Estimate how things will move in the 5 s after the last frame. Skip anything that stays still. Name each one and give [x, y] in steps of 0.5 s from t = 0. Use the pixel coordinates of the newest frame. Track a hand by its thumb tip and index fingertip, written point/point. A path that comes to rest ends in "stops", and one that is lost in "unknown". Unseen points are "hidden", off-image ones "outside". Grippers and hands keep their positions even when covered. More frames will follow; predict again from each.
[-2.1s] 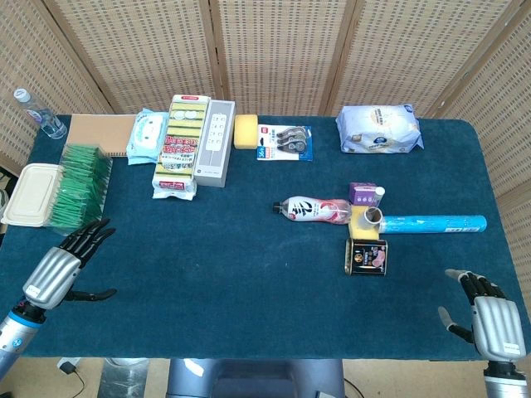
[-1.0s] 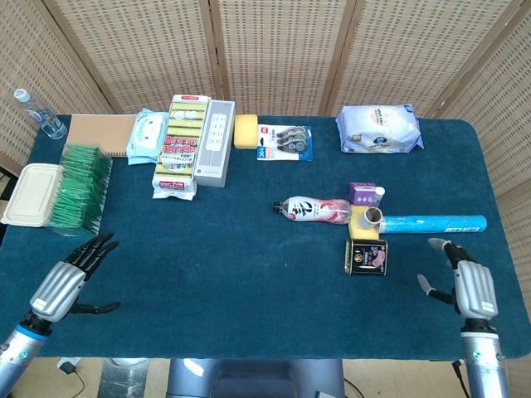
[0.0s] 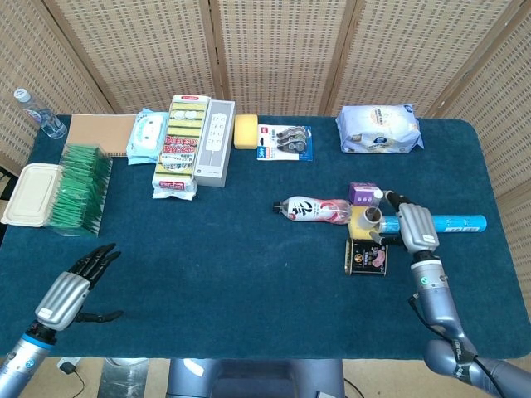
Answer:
clear test tube with white cap: [373, 208] [372, 210] [370, 210] [368, 211] [367, 212] [363, 213] [359, 213] [357, 209] [365, 205] [376, 207] [388, 250]
right robot hand: [372, 234]/[376, 195] [371, 227]/[376, 200] [366, 222]/[374, 208] [362, 219]/[371, 210] [360, 218]/[369, 210] [356, 215]/[365, 210] [352, 212]/[360, 207] [351, 207]/[357, 202] [355, 198]/[362, 197] [365, 204]/[373, 202] [370, 246]/[380, 244]

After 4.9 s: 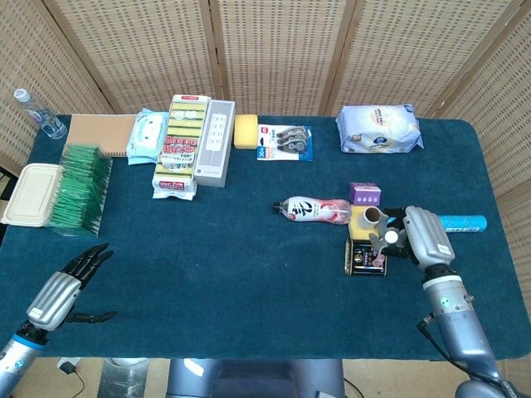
clear test tube with white cap: [387, 237] [392, 296] [393, 303] [399, 272] [386, 276] [377, 284] [361, 304] [360, 267] [352, 218] [361, 208] [374, 203]
right robot hand: [371, 235]/[381, 233] [370, 287]/[379, 285] [376, 299]/[386, 298] [383, 265]/[392, 265] [373, 267]/[381, 266] [364, 276]/[372, 275] [346, 297]/[353, 295] [344, 258]/[351, 258] [334, 215]/[343, 212] [349, 203]/[356, 200] [366, 197]/[373, 195]

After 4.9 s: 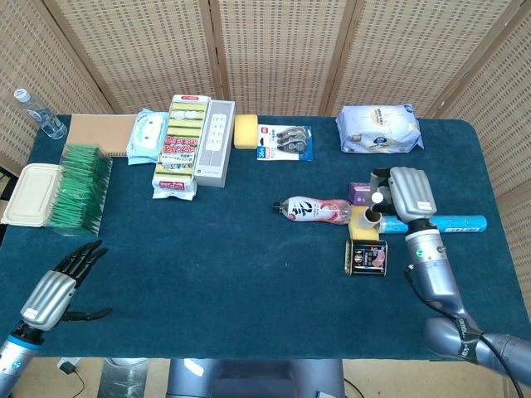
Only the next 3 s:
clear test tube with white cap: [374, 201] [374, 208] [370, 212] [369, 212] [368, 211] [369, 210] [372, 214]
right robot hand: [366, 196]/[373, 193] [367, 203]/[374, 200] [362, 207]/[370, 203] [360, 207]/[367, 204] [359, 206]/[366, 203] [359, 206]/[365, 204] [362, 211]/[366, 197]

